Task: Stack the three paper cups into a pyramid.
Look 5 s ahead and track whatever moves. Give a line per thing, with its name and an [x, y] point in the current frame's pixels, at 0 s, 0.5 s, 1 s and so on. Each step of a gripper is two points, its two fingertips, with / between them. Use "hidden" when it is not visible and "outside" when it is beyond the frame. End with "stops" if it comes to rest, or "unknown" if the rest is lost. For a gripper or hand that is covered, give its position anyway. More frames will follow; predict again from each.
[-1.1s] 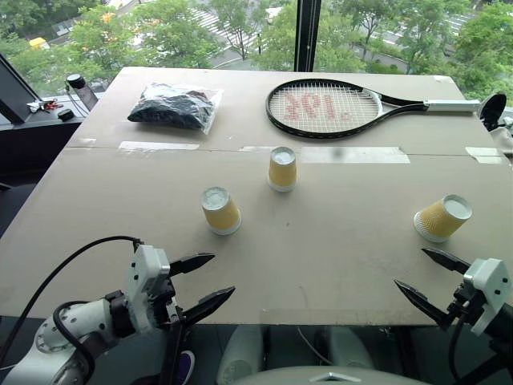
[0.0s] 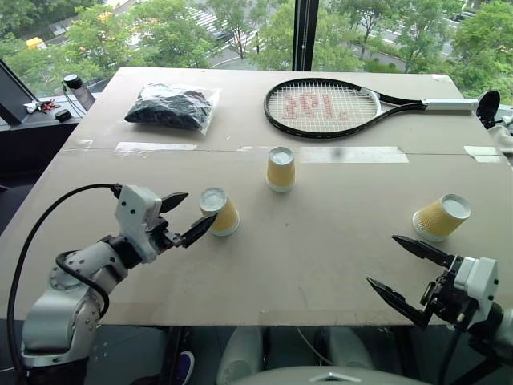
yellow paper cup: [220, 211] [233, 212] [249, 213] [272, 207] [319, 182] [334, 180] [337, 185] stops
yellow paper cup: [282, 169] [282, 169] [282, 169] [282, 169] [282, 169] [282, 169] [282, 169] [282, 169] [282, 169] [284, 168] [291, 164]
left gripper: [188, 193]/[218, 213] [208, 194]/[235, 213] [232, 194]/[255, 213] [263, 189]/[283, 207] [313, 165]/[333, 182] [330, 163]/[349, 179] [328, 164]/[351, 188] [290, 171]/[311, 193] [253, 178]/[272, 198] [271, 155]/[288, 175] [281, 151]/[298, 170]
right gripper: [391, 236]/[366, 277] [392, 241]/[363, 280] [390, 246]/[359, 284] [389, 249]/[356, 286] [393, 249]/[356, 283] [398, 252]/[358, 285] [405, 253]/[364, 285] [428, 236]/[391, 273] [450, 220]/[418, 261] [465, 214]/[430, 254] [467, 227]/[425, 265]

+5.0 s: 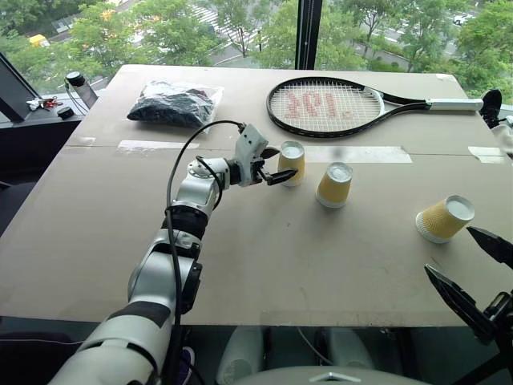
yellow paper cup: [291, 164] [290, 165] [289, 168] [297, 181] [301, 180] [299, 182] [299, 182] [299, 182] [297, 182] [289, 181] [295, 181]
yellow paper cup: [443, 219] [443, 219] [443, 219] [443, 219] [443, 219] [443, 219] [443, 219] [443, 219] [432, 206] [374, 153] [320, 153]
left gripper: [281, 151]/[298, 170] [282, 148]/[299, 165] [283, 152]/[297, 168] [293, 164]/[307, 181] [297, 160]/[315, 186] [267, 176]/[280, 202] [266, 180]/[271, 212] [273, 169]/[274, 205] [269, 171]/[270, 207] [242, 186]/[248, 217] [210, 194]/[222, 224]
right gripper: [467, 227]/[425, 265] [467, 209]/[429, 250] [466, 176]/[436, 224] [465, 180]/[440, 228] [473, 179]/[444, 228] [506, 180]/[469, 221] [498, 182]/[461, 211] [472, 193]/[436, 207] [453, 183]/[427, 193] [389, 123]/[369, 144] [322, 121]/[312, 147]

